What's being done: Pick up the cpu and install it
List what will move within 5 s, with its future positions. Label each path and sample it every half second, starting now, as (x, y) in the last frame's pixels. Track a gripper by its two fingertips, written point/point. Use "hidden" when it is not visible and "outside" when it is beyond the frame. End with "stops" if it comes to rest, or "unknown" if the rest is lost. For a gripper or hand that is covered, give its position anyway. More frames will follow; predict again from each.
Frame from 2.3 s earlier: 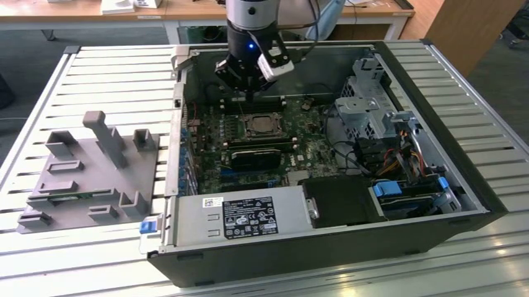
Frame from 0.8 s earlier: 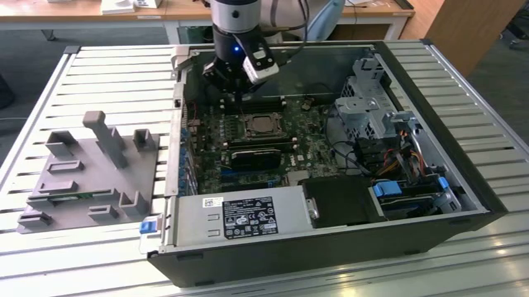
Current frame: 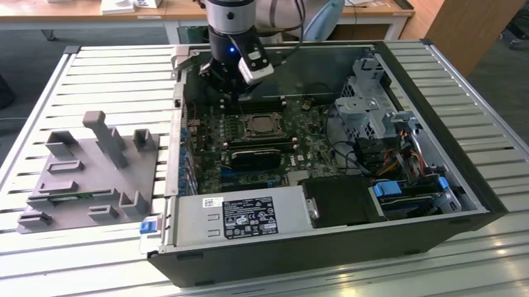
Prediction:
thin metal CPU socket lever: (241, 110) (241, 109) (241, 109) (241, 109) (242, 109) (243, 108) (243, 108) (243, 108) (244, 108) (250, 108) (258, 109)
gripper: (236, 112)/(236, 112) (234, 111)/(233, 111) (232, 109)/(232, 109) (232, 107)/(232, 107) (234, 107)/(234, 107) (237, 106)/(237, 106) (238, 107)/(237, 107) (238, 107)/(238, 107) (241, 107)/(240, 107) (244, 106)/(244, 106) (245, 103)/(244, 103)

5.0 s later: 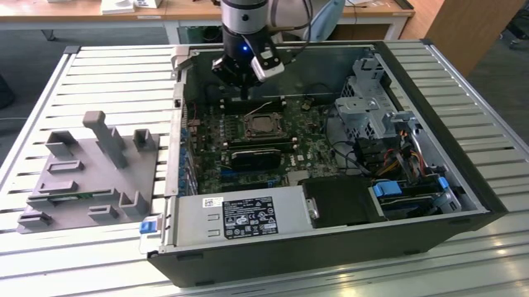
gripper: (245, 103)/(244, 103) (246, 104)/(246, 104) (247, 105)/(246, 105) (248, 106)/(248, 106) (252, 107)/(252, 107) (253, 108)/(252, 108) (254, 109)/(254, 109) (256, 109)/(256, 109) (258, 110)/(258, 110) stops

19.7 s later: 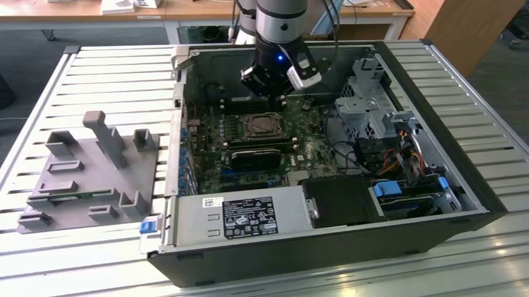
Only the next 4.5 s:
gripper: (271, 112)/(270, 112) (271, 115)/(271, 115) (272, 114)/(271, 114) (272, 112)/(272, 112) (273, 114)/(272, 114) (274, 119)/(273, 119) (273, 121)/(273, 121) (272, 122)/(272, 122) stops

